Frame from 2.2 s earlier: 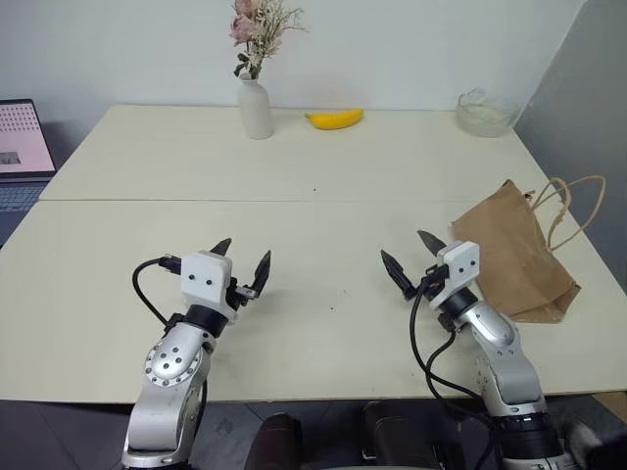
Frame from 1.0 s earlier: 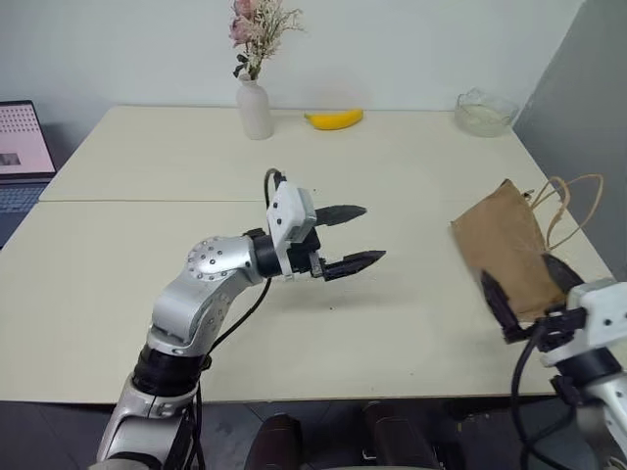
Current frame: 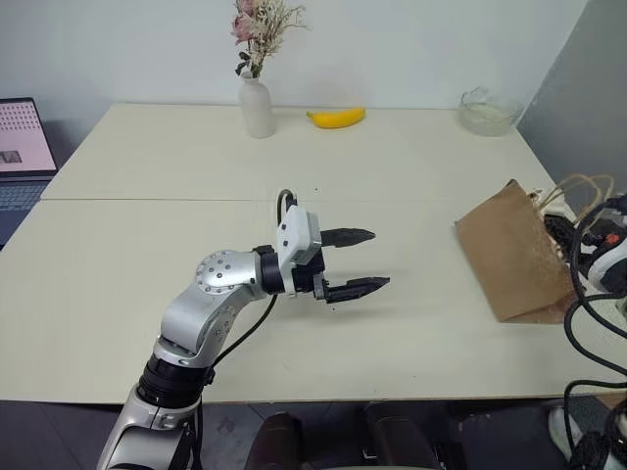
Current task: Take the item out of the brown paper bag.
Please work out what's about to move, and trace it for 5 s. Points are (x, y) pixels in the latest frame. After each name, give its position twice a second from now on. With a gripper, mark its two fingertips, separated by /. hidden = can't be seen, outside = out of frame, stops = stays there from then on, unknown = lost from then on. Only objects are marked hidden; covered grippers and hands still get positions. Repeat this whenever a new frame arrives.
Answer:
brown paper bag: (517, 255) (516, 241) (468, 211) (368, 189) (329, 195) (309, 202) (312, 206) stops
left gripper: (376, 235)/(391, 279) (362, 225)/(381, 266) (318, 217)/(347, 247) (261, 230)/(299, 249) (209, 227)/(253, 240) (180, 222)/(227, 234) (183, 219)/(229, 233) (186, 219)/(232, 234) (197, 221)/(241, 237) (208, 224)/(250, 241) (219, 221)/(260, 241)
right gripper: (548, 235)/(542, 215) (554, 203)/(559, 188) (491, 139)/(496, 133) (377, 108)/(382, 102) (334, 121)/(339, 115) (313, 131)/(318, 126) (318, 138)/(322, 133) (313, 145)/(317, 140) (313, 141)/(316, 136) (312, 137)/(316, 132) (316, 152)/(326, 139)

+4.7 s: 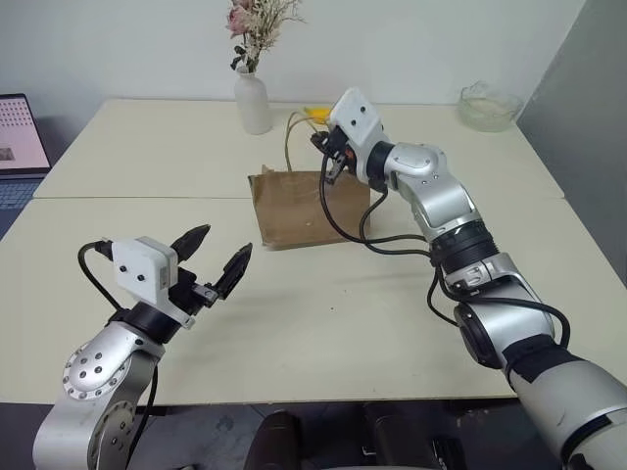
brown paper bag: (312, 208) (313, 209) (315, 211) (315, 211) (315, 213) (313, 223) (324, 270) stops
left gripper: (211, 224)/(252, 242) (225, 218)/(265, 240) (239, 213)/(278, 238) (245, 136)/(261, 148) (286, 158)/(288, 161) (285, 204)/(286, 209) (296, 273)/(295, 283) (302, 314)/(294, 356) (326, 335)/(312, 371) (333, 341)/(328, 353) (334, 325)/(333, 330)
right gripper: (311, 139)/(315, 134) (320, 161)/(334, 142) (330, 183)/(354, 149) (368, 257)/(395, 215) (358, 282)/(388, 239) (371, 300)/(398, 252) (385, 311)/(406, 261) (383, 356)/(394, 298) (390, 376)/(398, 316) (382, 389)/(386, 328) (341, 396)/(346, 340)

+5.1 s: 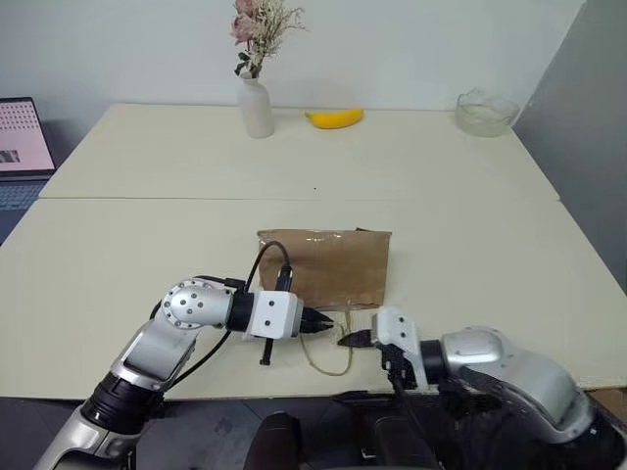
brown paper bag: (324, 270) (324, 270) (324, 263) (322, 244) (318, 248) (320, 264) (318, 261) (319, 257) (323, 264) (324, 271) (326, 274)
yellow mango: hidden hidden hidden (325, 254) (320, 254) (328, 270) (325, 268) (323, 263) (324, 268) (326, 275) (329, 278)
left gripper: (334, 320)/(333, 326) (334, 318)/(333, 323) (330, 261)/(330, 265) (322, 117)/(323, 121) (334, 159)/(336, 163) (343, 174)/(345, 178) (345, 176)/(346, 180) (355, 222)/(356, 227) (352, 207)/(354, 211) (352, 199)/(353, 203) (350, 194)/(352, 198)
right gripper: (331, 398)/(337, 343) (323, 379)/(326, 346) (320, 365)/(321, 361) (318, 366)/(319, 362) (336, 361)/(342, 331) (349, 343)/(356, 291) (385, 369)/(386, 315) (408, 359)/(410, 308) (386, 301)/(396, 249) (338, 299)/(349, 260) (318, 298)/(325, 265)

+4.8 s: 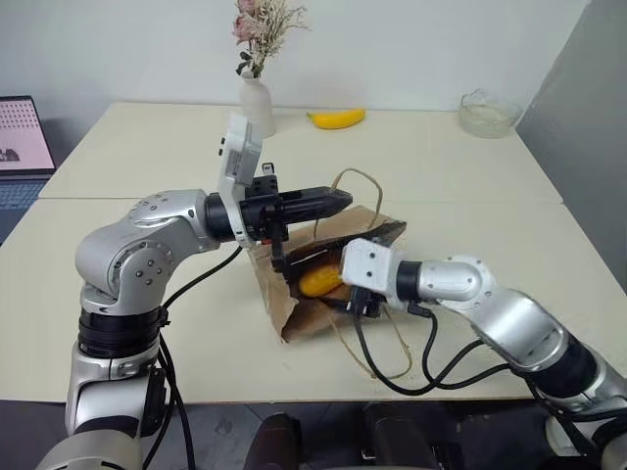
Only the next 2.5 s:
brown paper bag: (324, 274) (328, 275) (324, 265) (313, 253) (308, 252) (305, 255)
yellow mango: (327, 277) (331, 279) (334, 271) (407, 234) (453, 232) (450, 256)
left gripper: (352, 196)/(353, 200) (348, 191)/(350, 195) (335, 184)/(337, 188) (322, 177)/(324, 180) (318, 173)/(320, 176) (312, 170)/(312, 174)
right gripper: (316, 299)/(325, 264) (321, 298)/(325, 267) (326, 290)/(330, 252) (397, 251)/(408, 215) (442, 245)/(459, 210) (425, 258)/(448, 216)

